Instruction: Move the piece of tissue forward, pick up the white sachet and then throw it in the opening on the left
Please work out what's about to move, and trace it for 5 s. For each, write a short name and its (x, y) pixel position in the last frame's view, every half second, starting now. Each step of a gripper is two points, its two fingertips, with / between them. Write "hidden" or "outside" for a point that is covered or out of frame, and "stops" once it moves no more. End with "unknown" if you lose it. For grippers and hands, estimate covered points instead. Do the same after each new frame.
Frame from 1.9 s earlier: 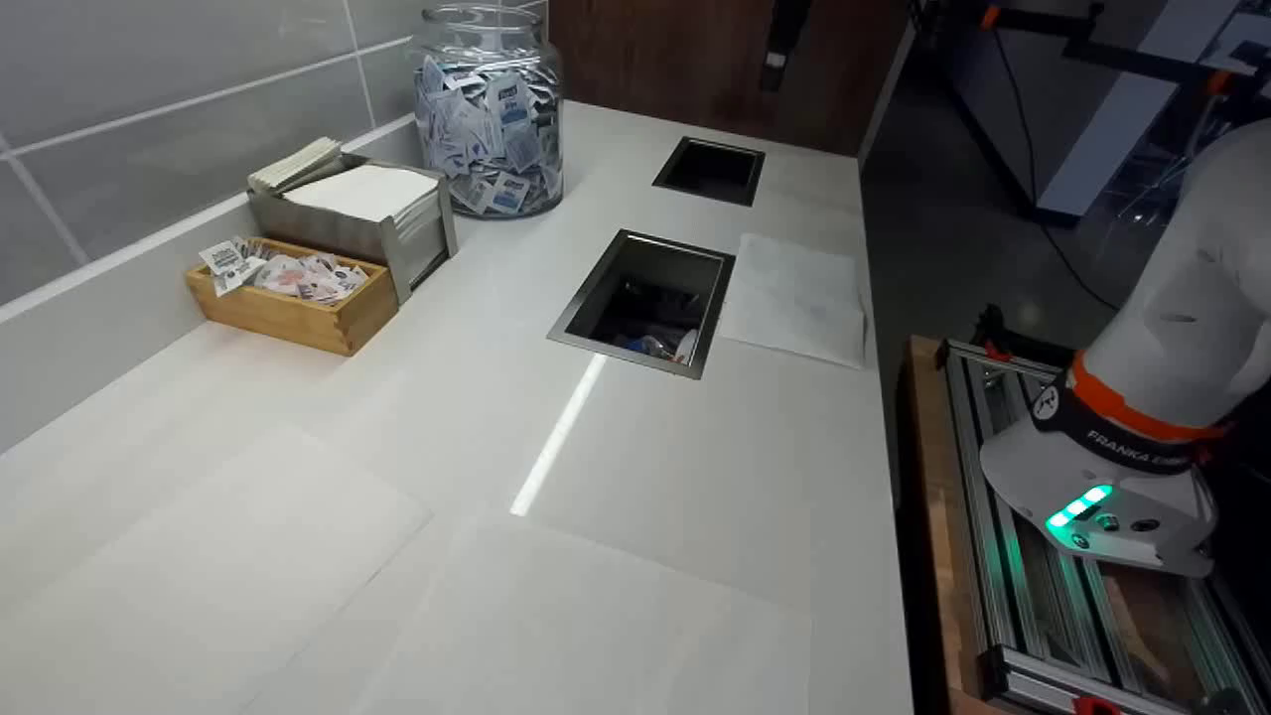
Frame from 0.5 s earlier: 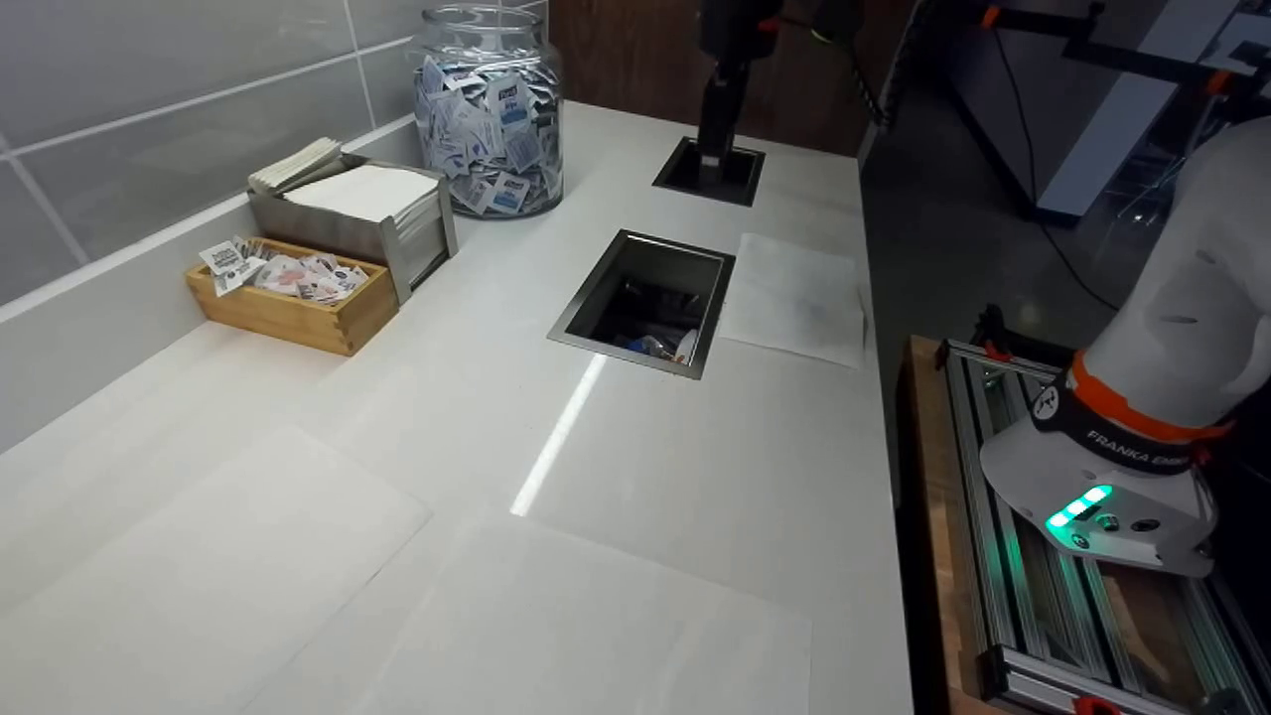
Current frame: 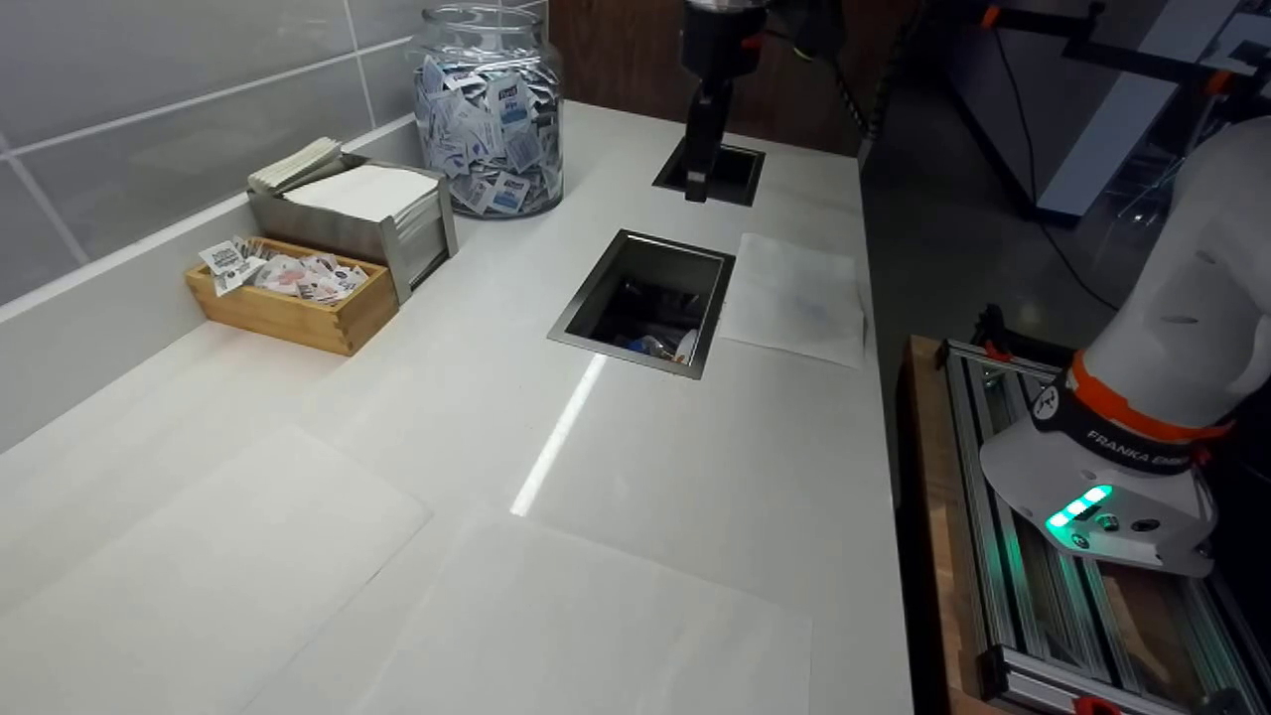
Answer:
gripper: (708, 161)/(697, 198) (729, 205)/(714, 240) (778, 262)/(755, 302) (797, 277)/(777, 324) (783, 292)/(765, 339) (783, 307)/(766, 353) (785, 316)/(772, 348) (781, 331)/(779, 337) (778, 333)/(778, 333) (776, 321)/(774, 326) (792, 307)/(783, 341)

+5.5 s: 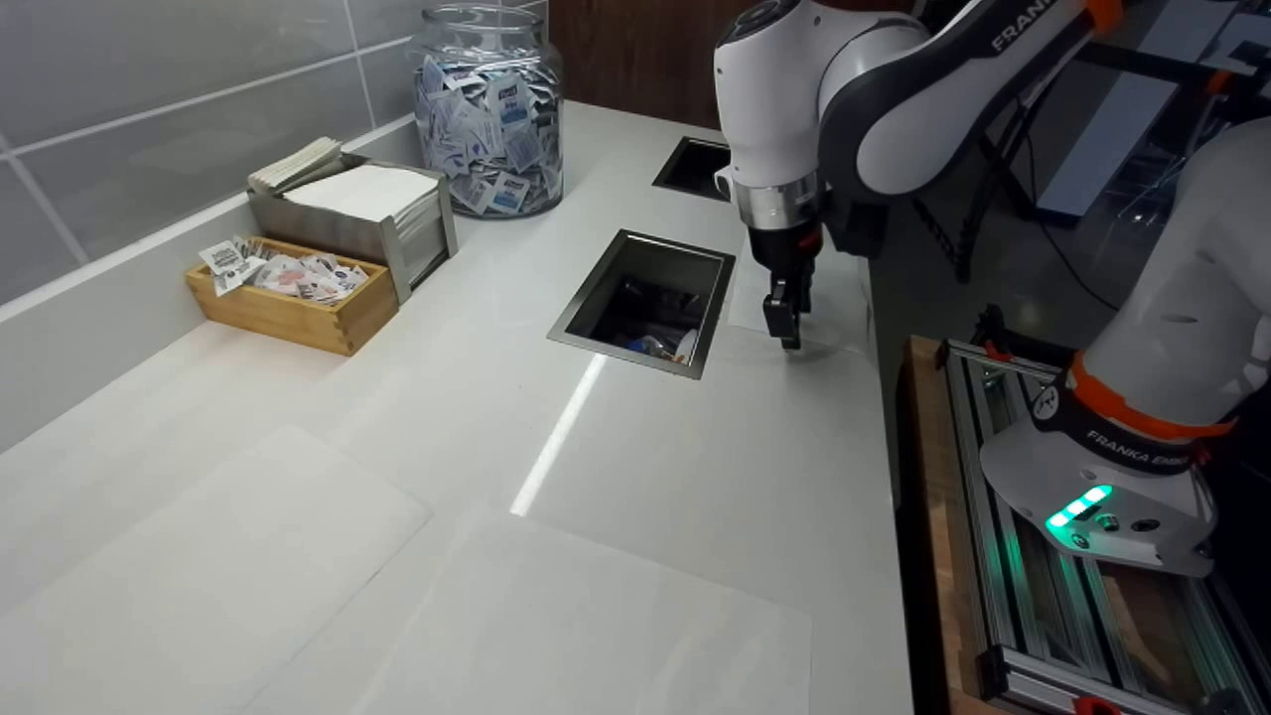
white tissue sheet: (800, 288) (800, 287) (798, 284) (788, 286) (775, 286) (766, 285) (764, 280) (763, 263) (769, 256) (780, 243) (792, 223)
gripper: (800, 310)/(791, 345) (795, 328)/(793, 336) (792, 331)/(792, 332) (776, 322)/(776, 322) (764, 308)/(764, 309) (759, 316)/(759, 316) (758, 310)/(758, 310) (773, 283)/(773, 284) (778, 250)/(778, 250) (793, 224)/(793, 225) (815, 197)/(814, 197)

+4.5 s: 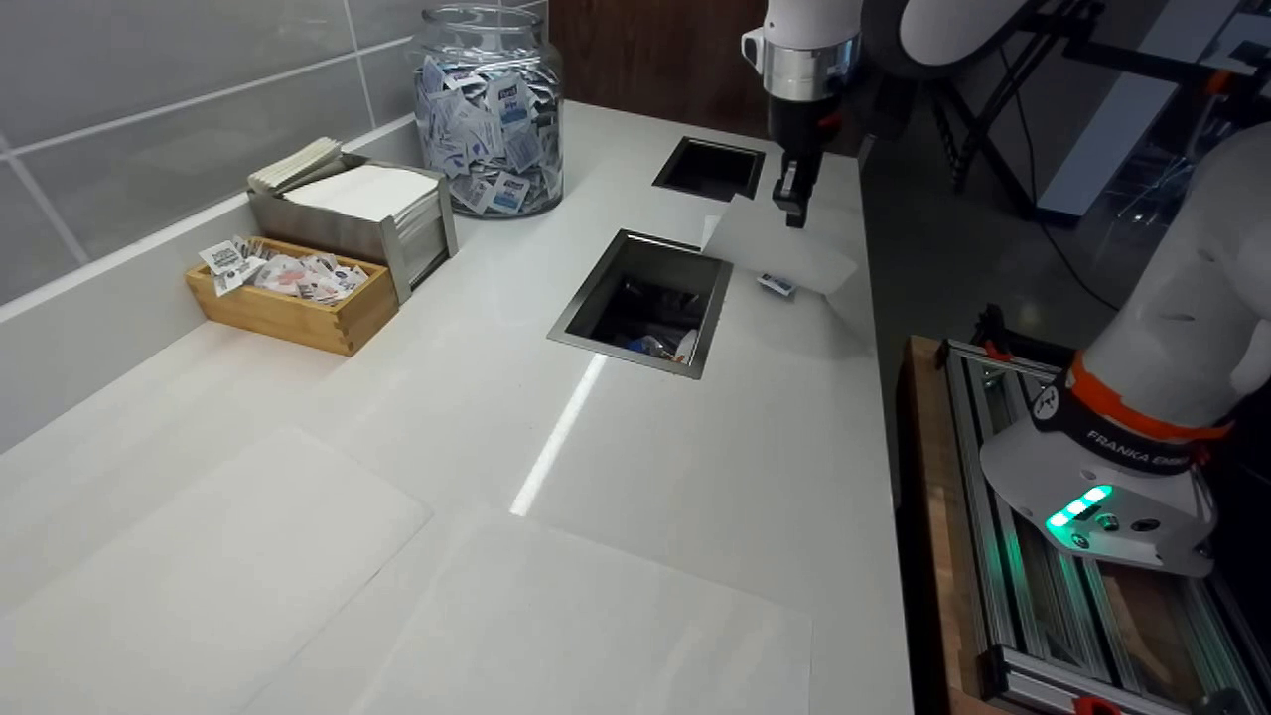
white tissue sheet: (781, 242) (792, 221) (796, 213) (797, 199) (784, 174) (765, 156) (741, 149) (724, 175) (712, 179) (699, 184) (695, 185)
gripper: (795, 223)/(794, 223) (816, 194)/(816, 195) (821, 184)/(821, 184) (824, 163)/(823, 164) (813, 126)/(812, 126) (791, 112)/(790, 112) (752, 108)/(752, 108) (711, 128)/(711, 128) (695, 138)/(694, 138) (677, 138)/(677, 138) (675, 134)/(674, 134)

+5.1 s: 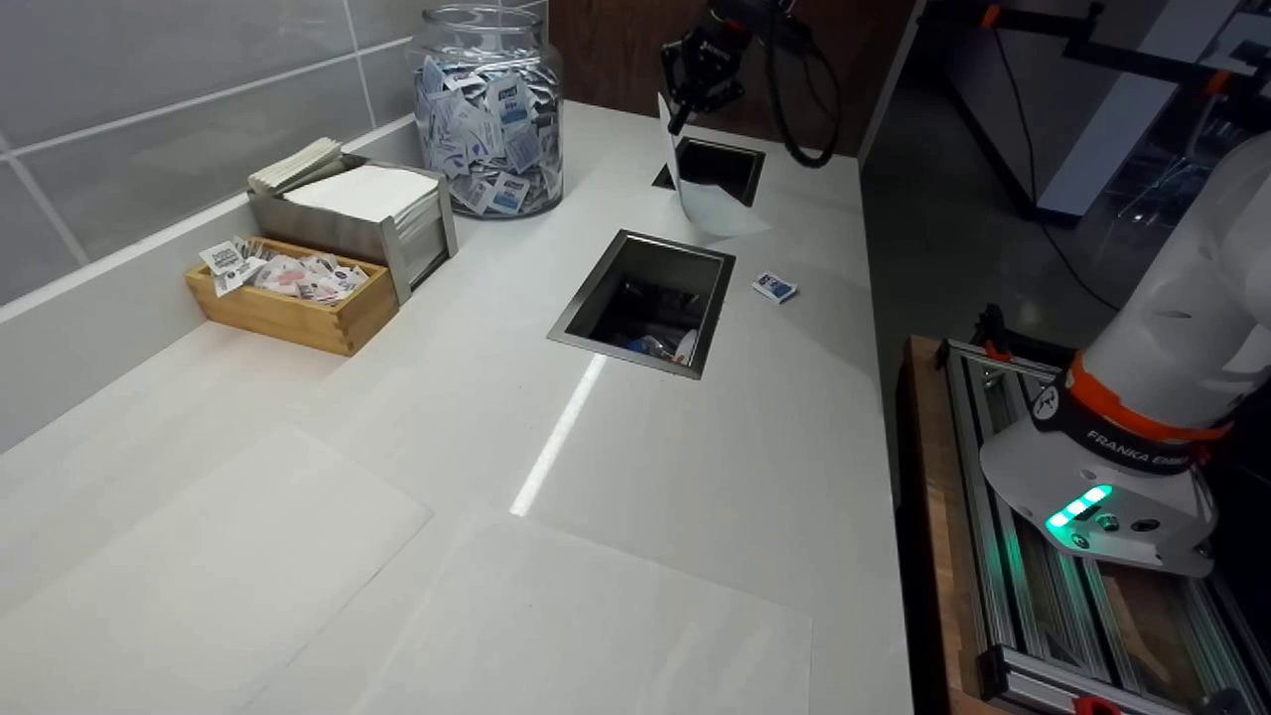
white tissue sheet: (695, 185) (686, 190) (676, 196) (669, 201) (668, 203) (670, 205) (654, 212) stops
gripper: (673, 133)/(673, 132) (660, 127)/(660, 127) (648, 124)/(648, 123) (642, 131)/(641, 130) (643, 137)/(643, 137) (653, 138)/(638, 127) (667, 132)/(627, 102) (678, 128)/(630, 97) (718, 145)/(665, 126) (770, 187)/(720, 183) (775, 191)/(727, 190)

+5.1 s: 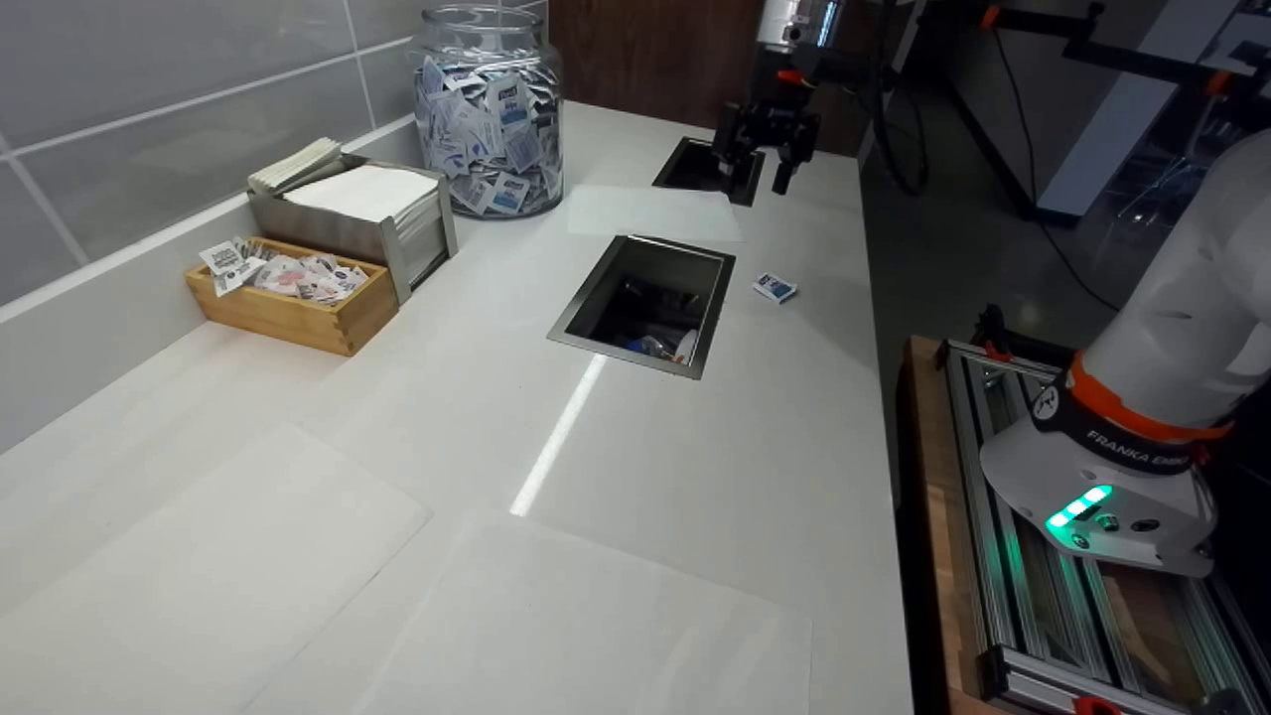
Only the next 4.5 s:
white sachet with blue print: (775, 288) (775, 288) (775, 288) (775, 288) (775, 288) (776, 286) (776, 284) (754, 267) (722, 244) (693, 222)
gripper: (776, 193)/(729, 194) (790, 222)/(746, 232) (798, 246)/(757, 259) (800, 264)/(764, 280) (800, 277)/(769, 292) (790, 288)/(779, 294) (784, 290)/(784, 290) (755, 263)/(754, 263) (707, 233)/(706, 233) (697, 225)/(690, 230)

